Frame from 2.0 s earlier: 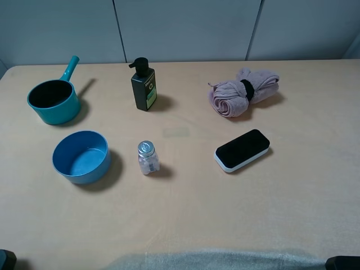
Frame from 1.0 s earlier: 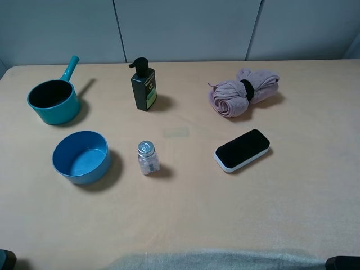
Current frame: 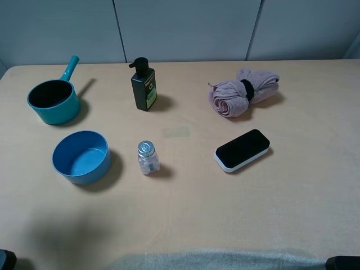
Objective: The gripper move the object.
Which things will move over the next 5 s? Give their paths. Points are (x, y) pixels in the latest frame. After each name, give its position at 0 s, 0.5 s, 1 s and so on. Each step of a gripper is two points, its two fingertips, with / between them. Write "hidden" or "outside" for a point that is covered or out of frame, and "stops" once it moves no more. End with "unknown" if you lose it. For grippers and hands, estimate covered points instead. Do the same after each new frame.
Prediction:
black robot gripper: outside outside outside (47, 132)/(77, 147) (46, 128)/(76, 143) (47, 128)/(77, 143) (51, 136)/(80, 151) (53, 140)/(83, 156) (54, 143)/(84, 159) stops

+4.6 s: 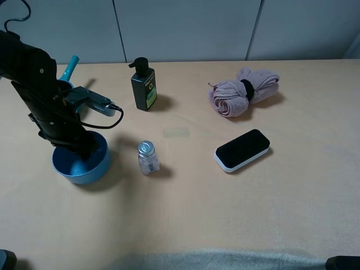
blue bowl: (82, 157) (82, 157) (87, 159) (88, 147) (79, 127) (58, 108) (54, 97) (51, 85) (65, 55) (77, 43) (82, 43)
black robot gripper: (55, 145)/(84, 161) (55, 147)/(84, 162) (71, 156)/(76, 158) (70, 144)/(75, 146) (61, 125)/(66, 127) (39, 109)/(44, 110) (34, 99)/(39, 101) (31, 88)/(36, 90) (44, 60)/(49, 62) (57, 48)/(61, 50) (62, 49)/(66, 50)

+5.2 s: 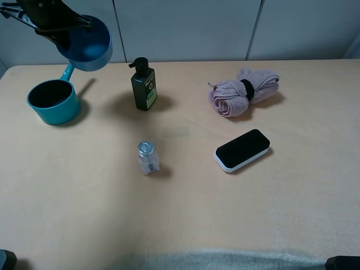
blue bowl: (84, 43) (92, 54) (101, 65) (106, 70) (109, 72) (112, 74) (114, 80) stops
black robot gripper: (64, 49)/(68, 50) (73, 59)/(77, 59) (83, 69)/(87, 70) (88, 75)/(92, 75) (92, 78)/(96, 78) (95, 80)/(99, 80) (97, 85)/(100, 85) (97, 87)/(101, 86) (94, 87)/(103, 87) (88, 88)/(108, 88) (83, 82)/(106, 82)

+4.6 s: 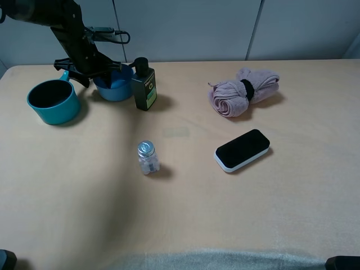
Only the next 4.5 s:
black robot gripper: (87, 88)/(109, 88) (82, 80)/(106, 81) (77, 73)/(103, 73) (57, 55)/(87, 55) (28, 30)/(64, 31) outside outside outside outside outside

